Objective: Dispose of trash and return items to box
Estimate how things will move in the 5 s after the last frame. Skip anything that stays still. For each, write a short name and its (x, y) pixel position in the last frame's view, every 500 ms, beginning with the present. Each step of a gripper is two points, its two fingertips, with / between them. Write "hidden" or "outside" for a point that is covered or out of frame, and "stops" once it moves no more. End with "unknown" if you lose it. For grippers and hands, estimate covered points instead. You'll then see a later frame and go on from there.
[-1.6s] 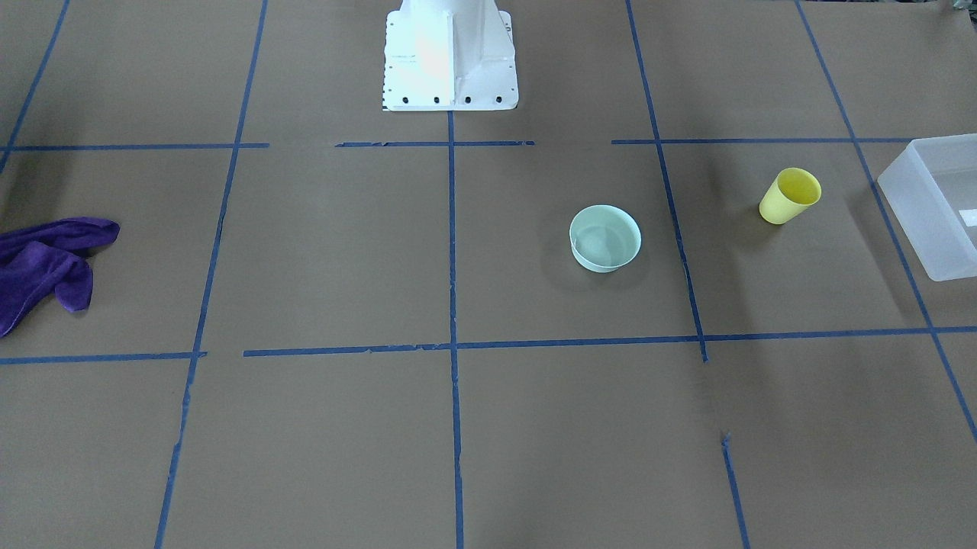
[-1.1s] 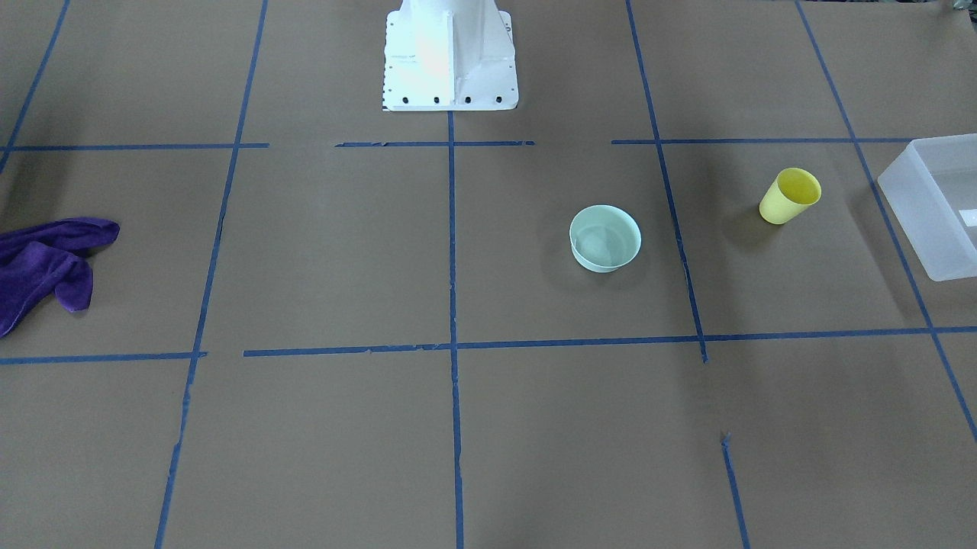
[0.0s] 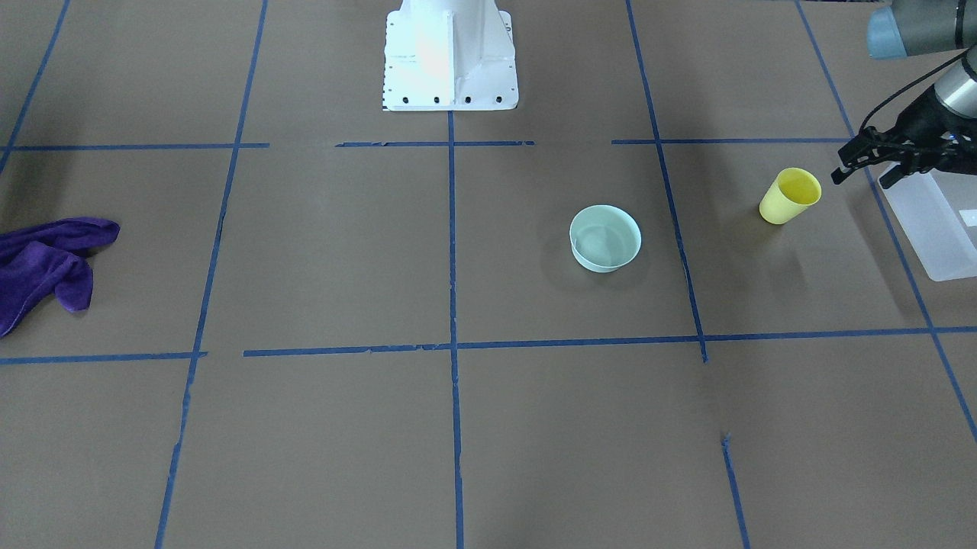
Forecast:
yellow cup: (789, 195) (788, 195) (786, 194) (785, 194) (795, 185) (855, 191) (921, 201) hidden hidden hidden hidden
robot's left gripper: (878, 185)/(833, 181) (838, 189)/(796, 188) (820, 195)/(794, 194) (798, 195)/(797, 195) (803, 186)/(802, 186) (856, 196)/(855, 196) (970, 201)/(967, 201) outside outside outside outside
robot's right gripper: outside outside outside outside outside outside (33, 265)/outside (68, 277)/(16, 276) (73, 275)/(23, 273) (63, 275)/(37, 274) (57, 252)/(52, 252)

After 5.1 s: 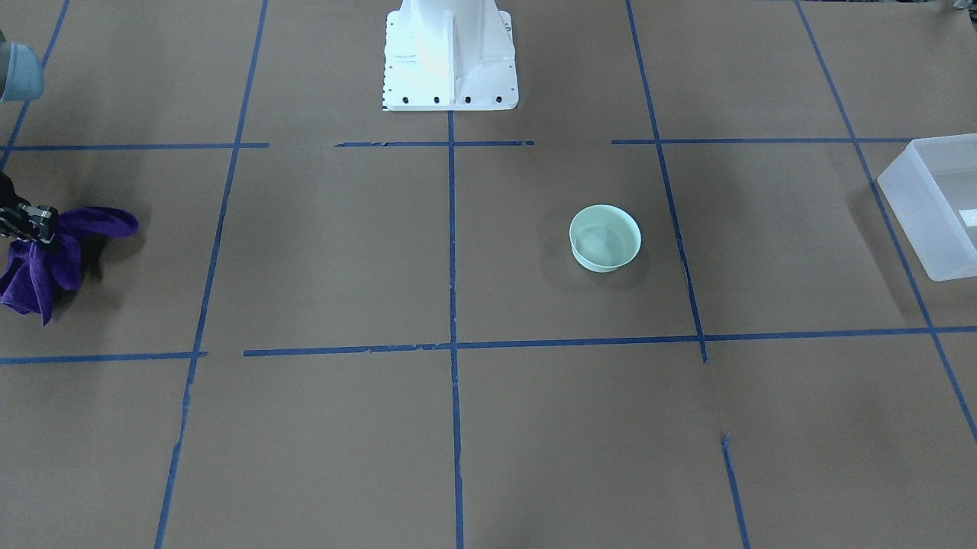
robot's left gripper: outside outside outside outside outside (971, 198)/(970, 198) outside/(959, 202) outside/(962, 210) outside outside outside/(911, 218)
robot's right gripper: (57, 248)/(51, 248) (11, 211)/(5, 210) outside outside outside outside outside outside outside outside outside

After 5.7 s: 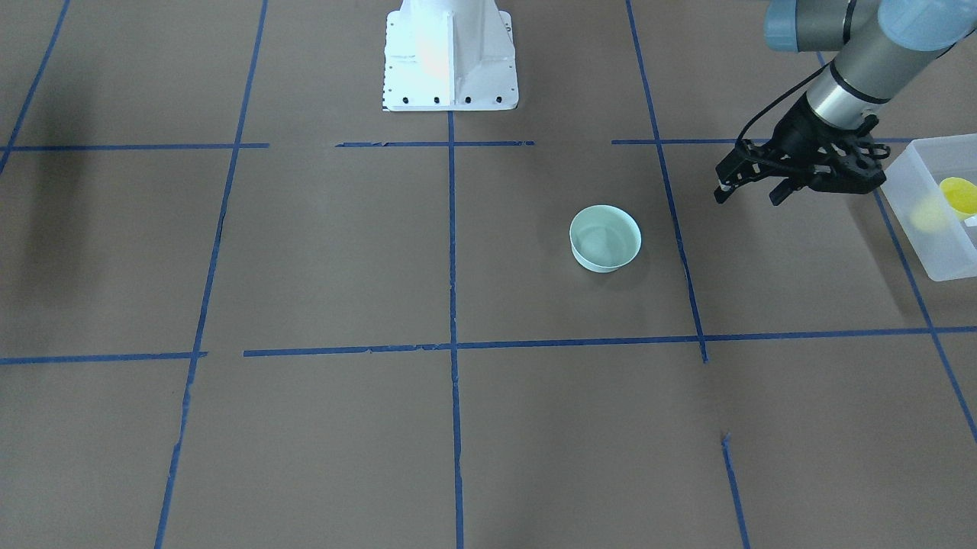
pale green bowl: (605, 238) (605, 238) (605, 238) (612, 237) (639, 236) (666, 234) (721, 233) (833, 230) hidden hidden hidden
robot's left gripper: (768, 202)/(718, 199) (687, 195)/(640, 195) (655, 215)/(610, 218) (642, 227)/(607, 230) (624, 230)/(622, 231) (644, 227)/(642, 228) (752, 238)/(750, 238) (892, 232)/(889, 232) outside outside outside

